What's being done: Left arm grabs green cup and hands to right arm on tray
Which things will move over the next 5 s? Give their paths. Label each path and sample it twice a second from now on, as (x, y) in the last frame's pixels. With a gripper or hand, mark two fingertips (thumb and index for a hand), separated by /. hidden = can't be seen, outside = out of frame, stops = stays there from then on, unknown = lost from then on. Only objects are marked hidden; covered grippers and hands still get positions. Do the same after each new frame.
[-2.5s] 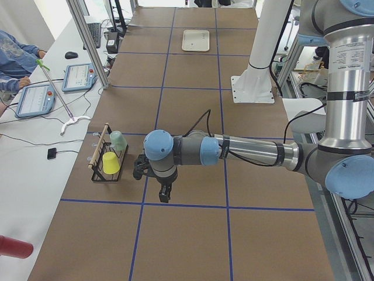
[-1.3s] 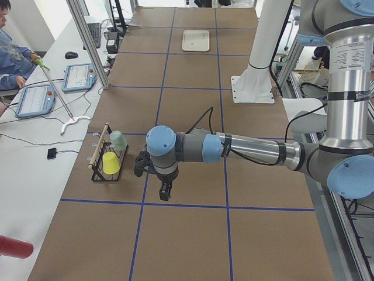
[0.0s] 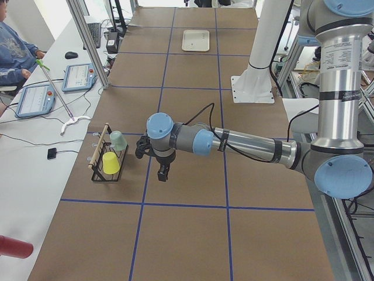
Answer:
hand on the left: (28, 72)/(30, 77) (36, 58)/(40, 61) (40, 53)/(45, 55) (40, 53)/(45, 54) (40, 53)/(45, 54) (40, 55)/(45, 55) (34, 49)/(37, 48) (20, 32)/(20, 29) (6, 15)/(3, 9) (4, 14)/(1, 8) (9, 20)/(7, 14)
robot's left gripper: (165, 178)/(171, 159) (163, 171)/(168, 153) (151, 151)/(156, 135) (134, 140)/(140, 126) (125, 140)/(130, 126) (120, 140)/(125, 127) (119, 141)/(124, 128) (117, 144)/(123, 132) (116, 145)/(121, 132) (115, 144)/(120, 132) (112, 139)/(117, 130)

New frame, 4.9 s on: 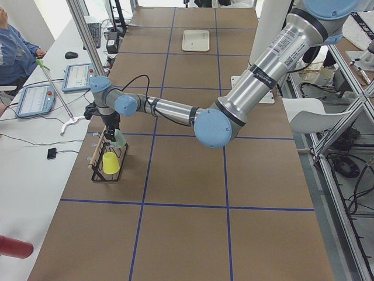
pale green cup: (117, 139) (120, 133) (127, 121) (145, 94) (162, 68) hidden hidden hidden hidden (182, 25) (184, 24)
hand on the left: (4, 14)/(1, 8) (26, 38)/(27, 36) (40, 55)/(45, 56) (38, 57)/(43, 59) (37, 60)/(41, 63) stops
robot's left gripper: (114, 141)/(118, 132) (112, 135)/(116, 125) (123, 126)/(127, 116) (137, 103)/(138, 93) (163, 70)/(161, 61) (176, 53)/(173, 43) (182, 42)/(178, 31) (181, 34)/(176, 23) (184, 36)/(178, 26) (186, 35)/(178, 27) (189, 32)/(180, 25)
robot's right gripper: (187, 8)/(185, 5) (187, 9)/(185, 5) (187, 9)/(184, 5) (184, 11)/(181, 7) (179, 14)/(178, 13) (176, 20)/(175, 20) (172, 23)/(173, 24) (171, 27)/(174, 31) (174, 26)/(177, 33) (181, 23)/(184, 34) (187, 21)/(190, 33)

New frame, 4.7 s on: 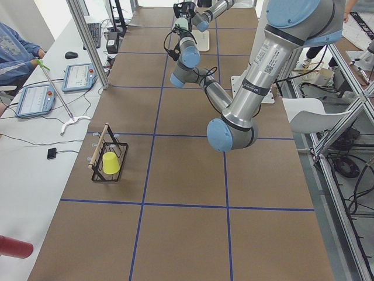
pale green cup: (182, 25) (187, 23) (190, 22) (192, 21) (194, 20) (195, 19) (195, 18) (196, 17) (195, 17) (186, 19) (177, 22)
robot's left gripper: (187, 33)/(178, 26) (192, 31)/(183, 24) (196, 31)/(187, 24) (197, 29)/(188, 22) (199, 28)/(190, 21) (200, 25)/(191, 19) (200, 25)/(191, 19) (200, 26)/(191, 18) (201, 27)/(188, 17) (187, 30)/(176, 18) (176, 43)/(167, 29)
robot's right gripper: (184, 22)/(187, 34) (188, 20)/(191, 33) (190, 22)/(193, 34) (193, 23)/(195, 35) (194, 21)/(196, 32) (196, 22)/(198, 30) (197, 23)/(198, 28) (198, 23)/(198, 24) (198, 23)/(198, 24) (190, 26)/(191, 27) (178, 28)/(178, 28)

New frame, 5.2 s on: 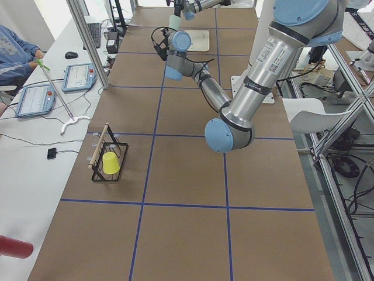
pale green cup: (174, 23) (170, 20) (167, 17) (171, 19) (178, 22) (185, 25) (192, 30) (196, 34) stops
robot's left gripper: (174, 49)/(165, 34) (170, 59)/(161, 45) (169, 62)/(160, 47) (166, 76)/(159, 61) (165, 93)/(161, 77) (166, 103)/(164, 88) stops
robot's right gripper: (176, 25)/(176, 25) (173, 18)/(173, 18) (168, 16)/(168, 16) (169, 19)/(169, 19) (175, 18)/(175, 18) (187, 22)/(187, 22) (193, 27)/(193, 27) (196, 31)/(196, 30) (197, 32)/(196, 32) (197, 33)/(196, 32) (195, 27)/(192, 23)

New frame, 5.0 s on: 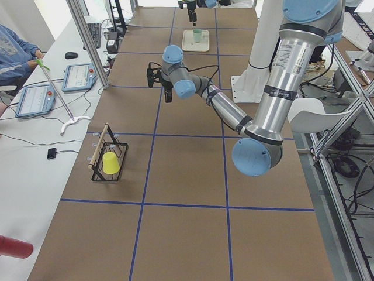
robot's left gripper: (167, 101)/(165, 87) (162, 126)/(164, 111) (166, 171)/(173, 155) (172, 194)/(177, 174) (172, 193)/(175, 173) (172, 191)/(175, 171) (173, 191)/(176, 170) (174, 192)/(177, 171) stops
robot's right gripper: (195, 26)/(191, 22) (189, 14)/(187, 10) (186, 7)/(185, 3) (188, 5)/(187, 0) (188, 7)/(187, 2) stops

